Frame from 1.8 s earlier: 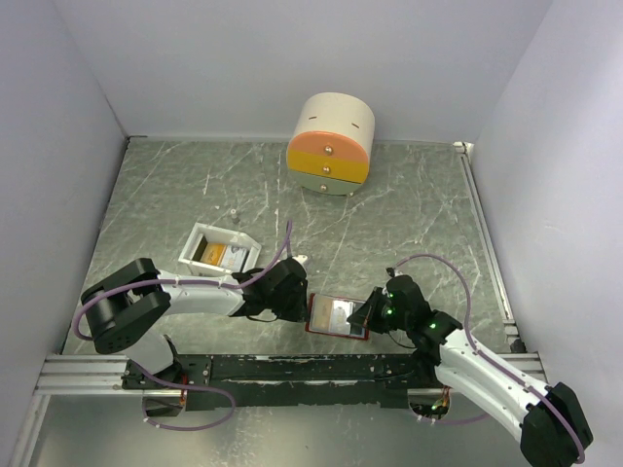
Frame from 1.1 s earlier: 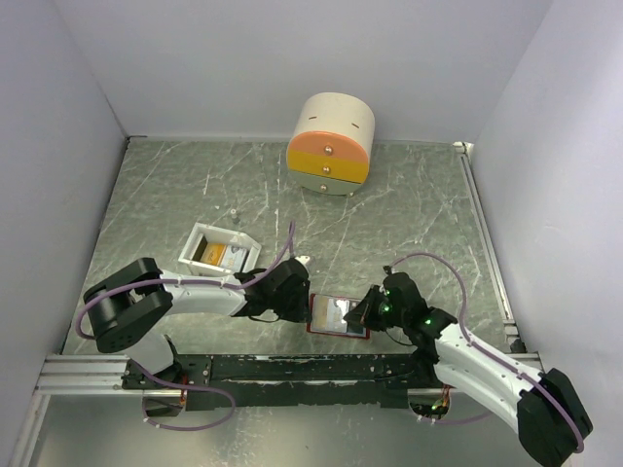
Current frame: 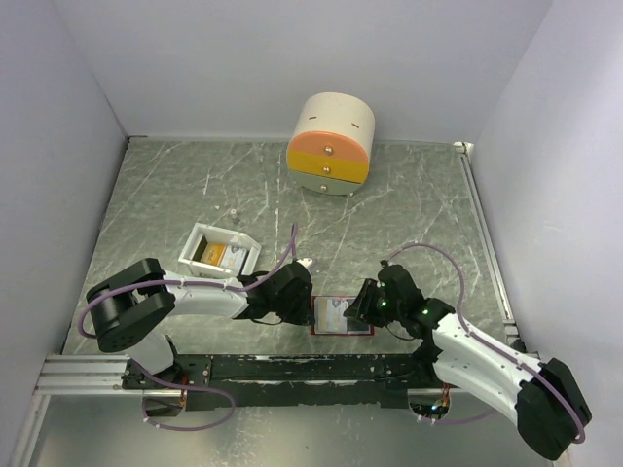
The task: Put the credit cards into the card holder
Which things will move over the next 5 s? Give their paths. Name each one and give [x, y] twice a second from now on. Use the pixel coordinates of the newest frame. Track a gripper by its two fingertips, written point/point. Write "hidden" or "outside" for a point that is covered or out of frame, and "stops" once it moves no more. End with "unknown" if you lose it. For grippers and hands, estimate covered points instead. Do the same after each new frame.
robot's left gripper: [314, 322]/[314, 322] [314, 322]/[314, 322] [314, 322]/[314, 322] [311, 318]/[313, 318] [301, 308]/[316, 311] [300, 313]/[316, 314] [311, 314]/[326, 314] [323, 308]/[335, 307] [326, 304]/[337, 303] stops
robot's right gripper: [345, 314]/[354, 317] [337, 313]/[343, 315] [332, 315]/[338, 316] [332, 307]/[343, 309] [358, 290]/[382, 299] [373, 303]/[392, 310] [374, 310]/[375, 310] [361, 310]/[363, 311] [346, 308]/[348, 309] [349, 305]/[351, 306] [350, 306]/[352, 306]

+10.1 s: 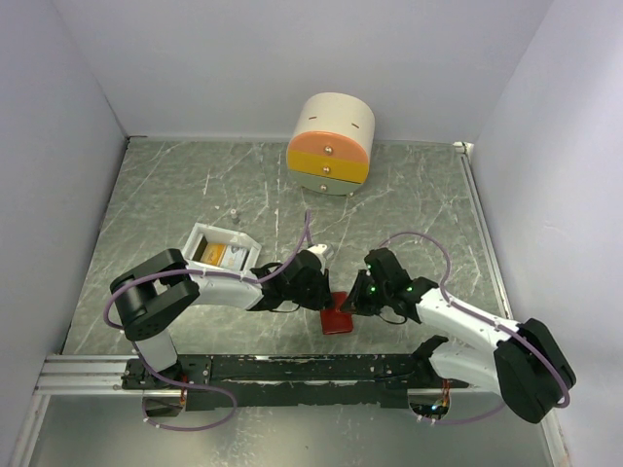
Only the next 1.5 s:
robot's left gripper: [333, 305]/[334, 305] [333, 305]/[334, 305] [332, 306]/[333, 306] [316, 288]/[325, 290]
robot's right gripper: [341, 308]/[344, 309] [340, 309]/[343, 310] [341, 309]/[342, 310] [342, 290]/[354, 294]

